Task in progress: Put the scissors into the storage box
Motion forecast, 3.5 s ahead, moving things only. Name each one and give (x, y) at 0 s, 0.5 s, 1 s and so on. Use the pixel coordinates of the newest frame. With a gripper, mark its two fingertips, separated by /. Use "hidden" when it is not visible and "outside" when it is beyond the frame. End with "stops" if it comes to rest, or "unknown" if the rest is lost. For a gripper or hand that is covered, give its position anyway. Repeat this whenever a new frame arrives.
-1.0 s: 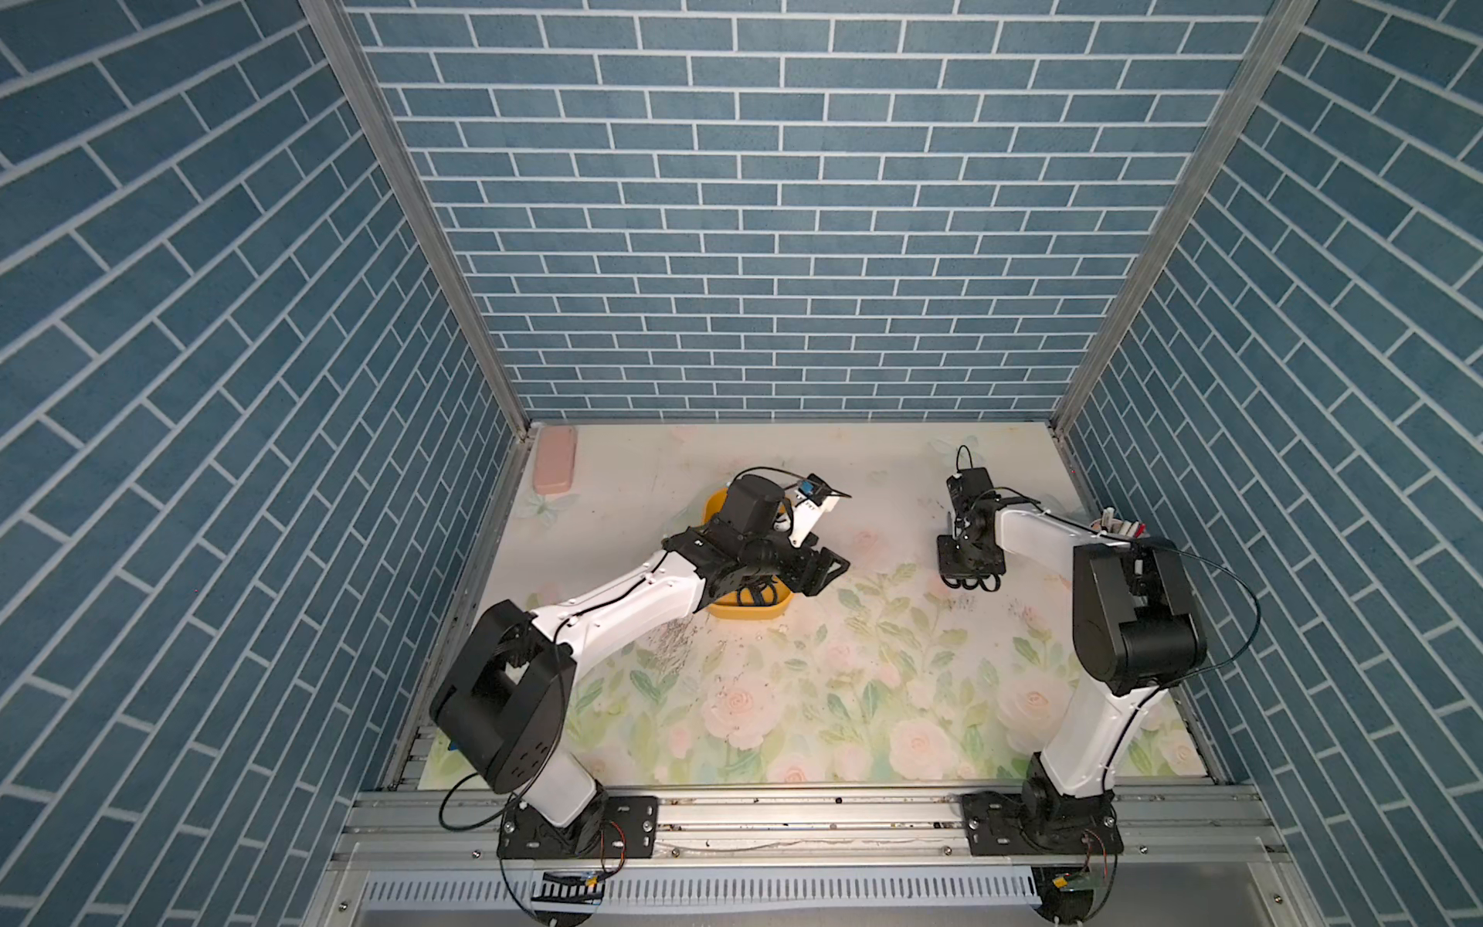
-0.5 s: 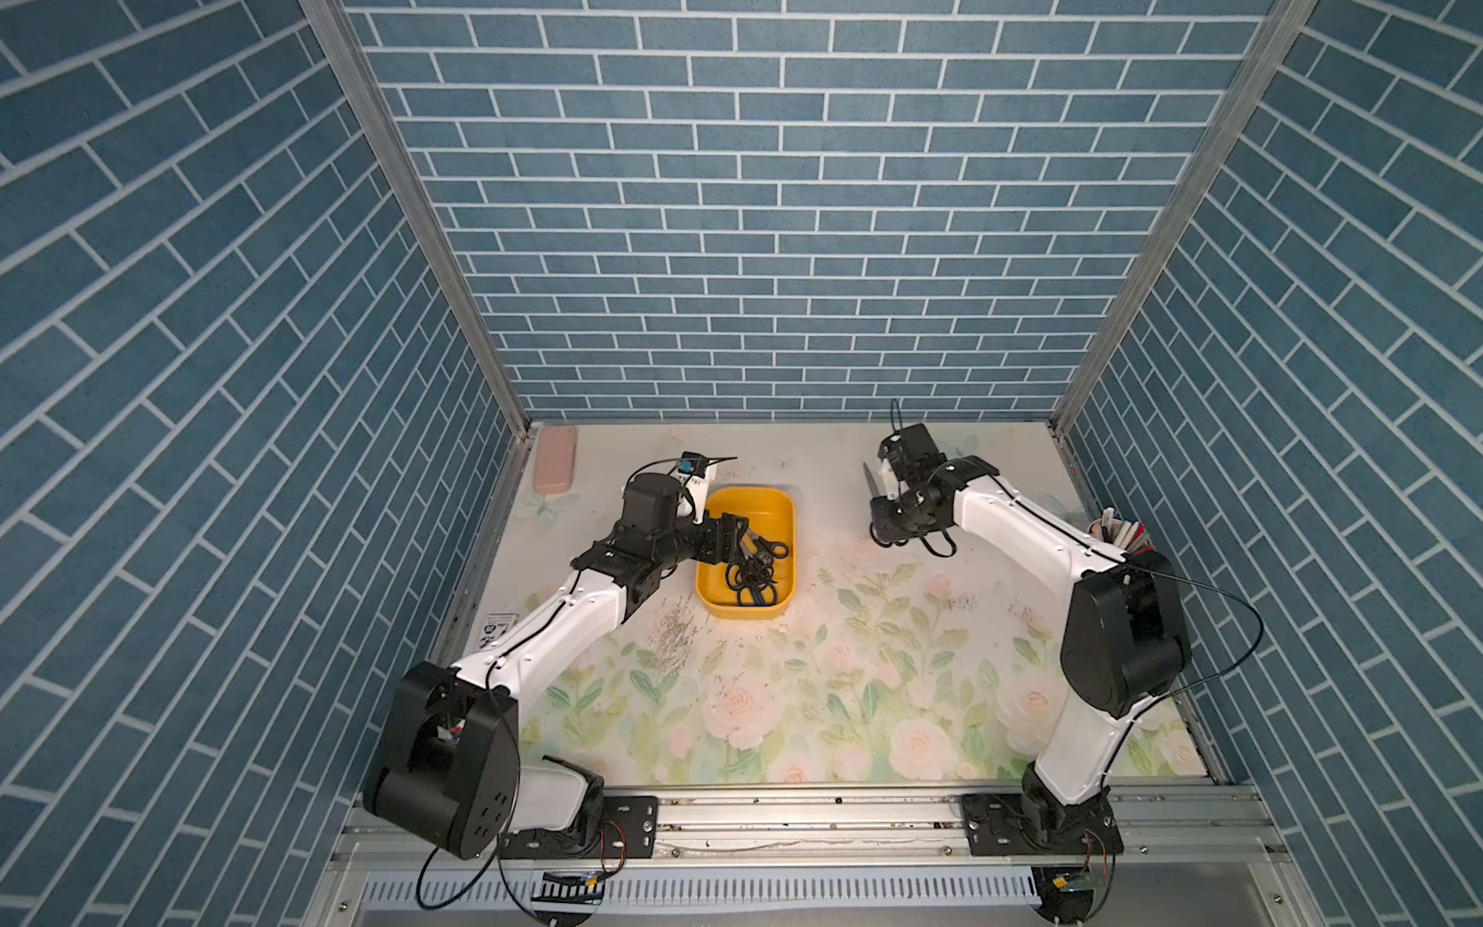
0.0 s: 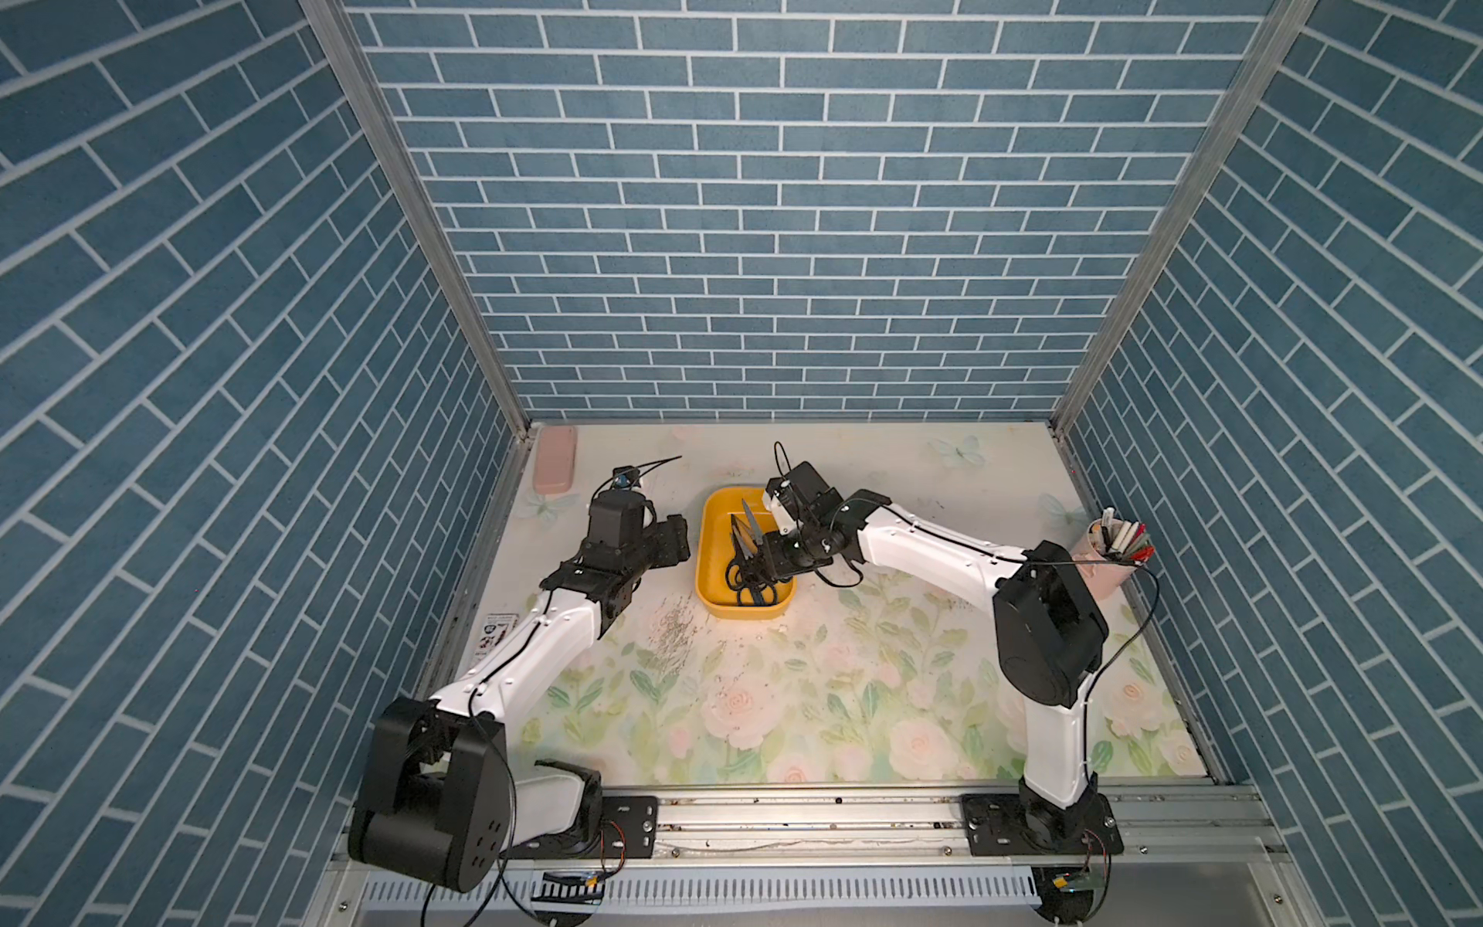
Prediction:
left gripper: (679, 519)/(686, 552) (641, 526)/(666, 546) (545, 549)/(613, 534) (538, 577)/(601, 560) (553, 562)/(612, 551) (572, 545)/(628, 542) (558, 542)/(618, 540) (558, 542)/(623, 540)
right gripper: (767, 568)/(767, 540) (773, 548)/(785, 522) (872, 503)/(923, 491) (955, 547)/(1014, 541) (975, 565)/(1039, 563) (987, 549)/(1050, 547) (974, 547)/(1039, 543) (971, 542)/(1036, 540)

